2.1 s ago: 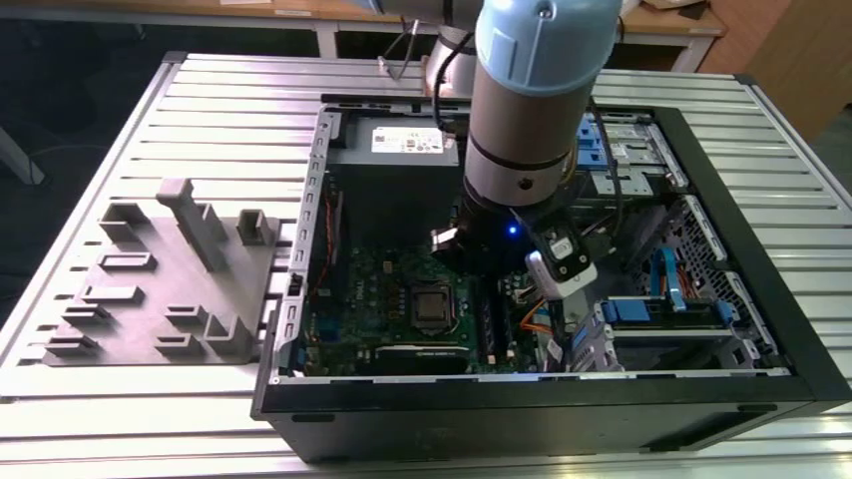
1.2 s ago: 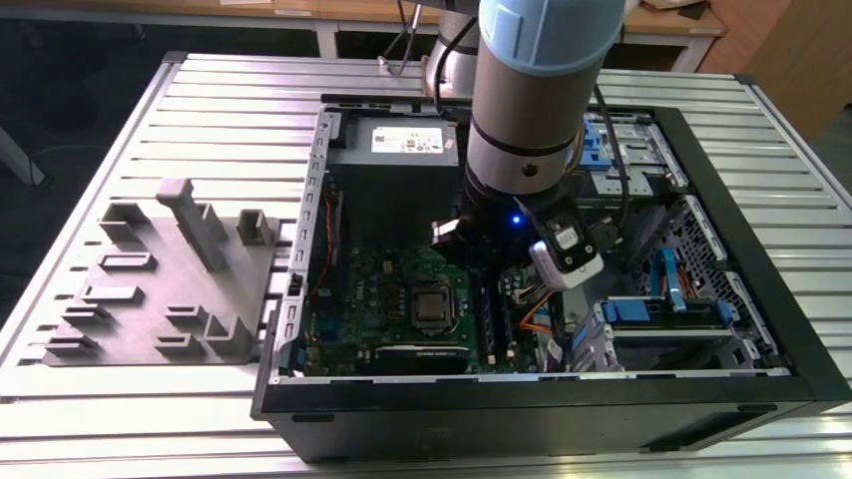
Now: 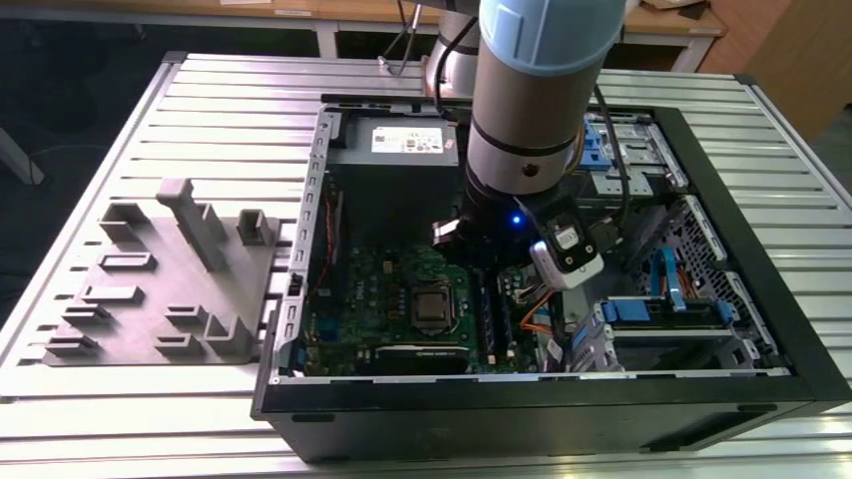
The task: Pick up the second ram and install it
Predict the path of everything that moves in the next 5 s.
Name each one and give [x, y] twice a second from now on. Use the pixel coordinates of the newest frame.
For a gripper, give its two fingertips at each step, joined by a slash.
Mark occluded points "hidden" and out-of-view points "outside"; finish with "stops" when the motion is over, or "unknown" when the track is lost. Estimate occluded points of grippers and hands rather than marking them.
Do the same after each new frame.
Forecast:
gripper: [494, 287]/[494, 287] [494, 287]/[494, 287] [494, 287]/[494, 287] [494, 284]/[494, 284] [493, 276]/[493, 276] [491, 266]/[491, 266] [490, 261]/[490, 261] stops

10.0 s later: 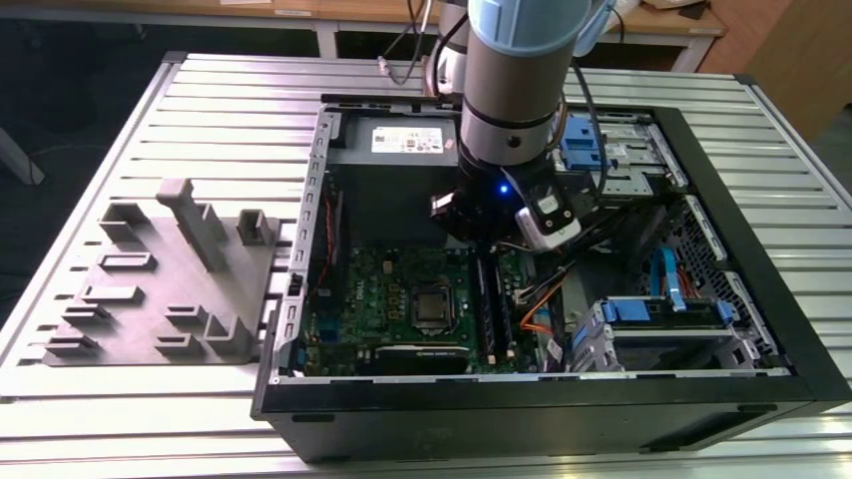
gripper: [486, 259]/[486, 259] [488, 253]/[488, 253] [489, 246]/[489, 246] [489, 245]/[489, 245] [490, 246]/[490, 246] [491, 250]/[491, 250] [492, 258]/[492, 258] [493, 267]/[493, 267] [495, 277]/[495, 277] [496, 288]/[496, 288] [498, 298]/[498, 298]

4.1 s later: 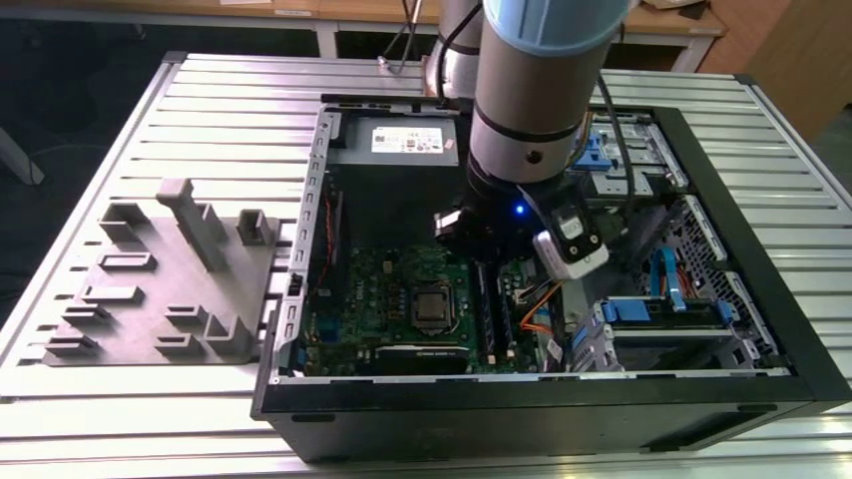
gripper: [495, 279]/[495, 279] [497, 290]/[497, 290] [498, 300]/[498, 300] [499, 305]/[499, 305] [500, 310]/[500, 310] [501, 316]/[501, 316] [501, 318]/[501, 318] stops

